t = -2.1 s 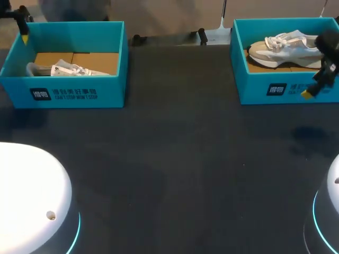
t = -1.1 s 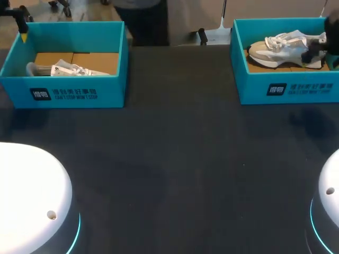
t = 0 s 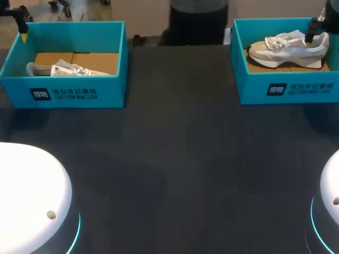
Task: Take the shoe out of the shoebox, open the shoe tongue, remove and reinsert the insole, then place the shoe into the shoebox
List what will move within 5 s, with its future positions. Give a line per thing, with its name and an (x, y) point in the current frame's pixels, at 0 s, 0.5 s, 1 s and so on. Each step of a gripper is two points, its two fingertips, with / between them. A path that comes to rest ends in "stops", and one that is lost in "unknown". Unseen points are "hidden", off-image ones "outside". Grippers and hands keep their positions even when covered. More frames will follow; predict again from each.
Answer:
robot's right gripper: (309, 47)/(337, 50) (308, 43)/(336, 46) (307, 37)/(333, 39) (309, 31)/(334, 32) (314, 35)/(338, 36) (319, 37)/(336, 37) (321, 42)/(333, 41) (320, 48)/(332, 47) (318, 52)/(330, 50) (323, 50)/(328, 50) (323, 47)/(328, 46)

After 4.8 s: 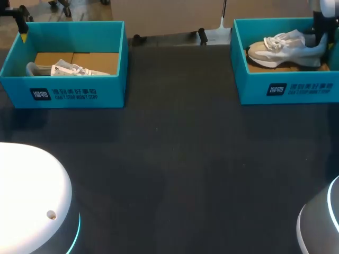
white and beige sneaker: (288, 49) (290, 45) (294, 33) (296, 20) (294, 7) (293, 8) (284, 16) (272, 28) (258, 36) (255, 37) (235, 59)
robot's right gripper: (323, 49)/(328, 48) (327, 41)/(331, 40) (333, 30)/(337, 29) (338, 16)/outside outside (338, 6)/outside (329, 8)/(333, 7) (319, 19)/(323, 17) (308, 28)/(313, 27) (307, 30)/(312, 28) (289, 52)/(295, 51)

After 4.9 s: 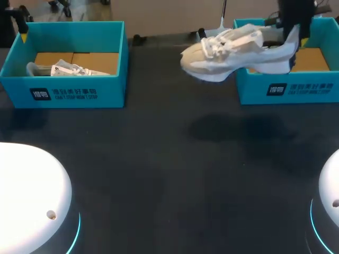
white and beige sneaker: (240, 53) (213, 79) (196, 97) (188, 109) (180, 120) (179, 138) (180, 151) (182, 155) (184, 156) stops
robot's right gripper: (293, 48)/(298, 47) (270, 75)/(276, 74) (256, 89)/(261, 88) (250, 91)/(255, 90) (236, 112)/(241, 111) (233, 132)/(237, 131) (231, 145)/(235, 144) (230, 150)/(234, 149) (231, 152)/(236, 151) (226, 152)/(240, 149) (213, 141)/(242, 131)

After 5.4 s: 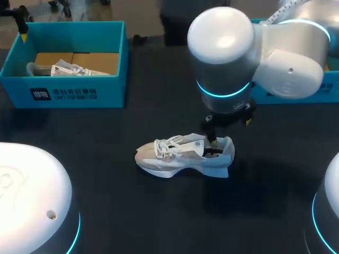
robot's right gripper: (216, 140)/(243, 124) (210, 143)/(232, 122) (216, 152)/(226, 124) (227, 154)/(229, 127) (245, 151)/(245, 126) (245, 155)/(244, 131) (248, 158)/(247, 133) (247, 163)/(246, 139) (243, 166)/(243, 140) (240, 165)/(240, 141) (237, 167)/(238, 143)

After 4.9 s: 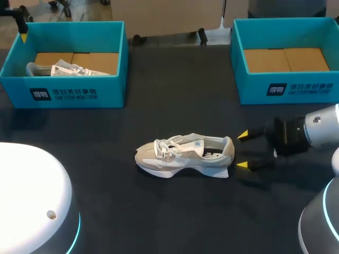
robot's left gripper: (23, 41)/outside (23, 41)/outside (23, 41)/outside (23, 41)/outside (23, 41)/outside (23, 41)/outside (26, 39)/outside (22, 42)/outside (19, 39)/(3, 57) (17, 41)/(13, 61) (9, 44)/(20, 59)
robot's right gripper: (239, 165)/(240, 142) (228, 169)/(229, 145) (214, 171)/(216, 148) (209, 172)/(211, 151) stops

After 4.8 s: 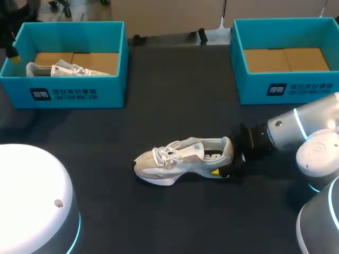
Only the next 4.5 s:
robot's left gripper: (12, 43)/(17, 61) (5, 45)/(23, 57) (17, 58)/(43, 64) (28, 58)/(55, 65) (42, 60)/(67, 68) (81, 76)/(105, 85) (82, 76)/(106, 84) (90, 83)/(118, 85) (114, 107)/(144, 104) (131, 110)/(162, 109)

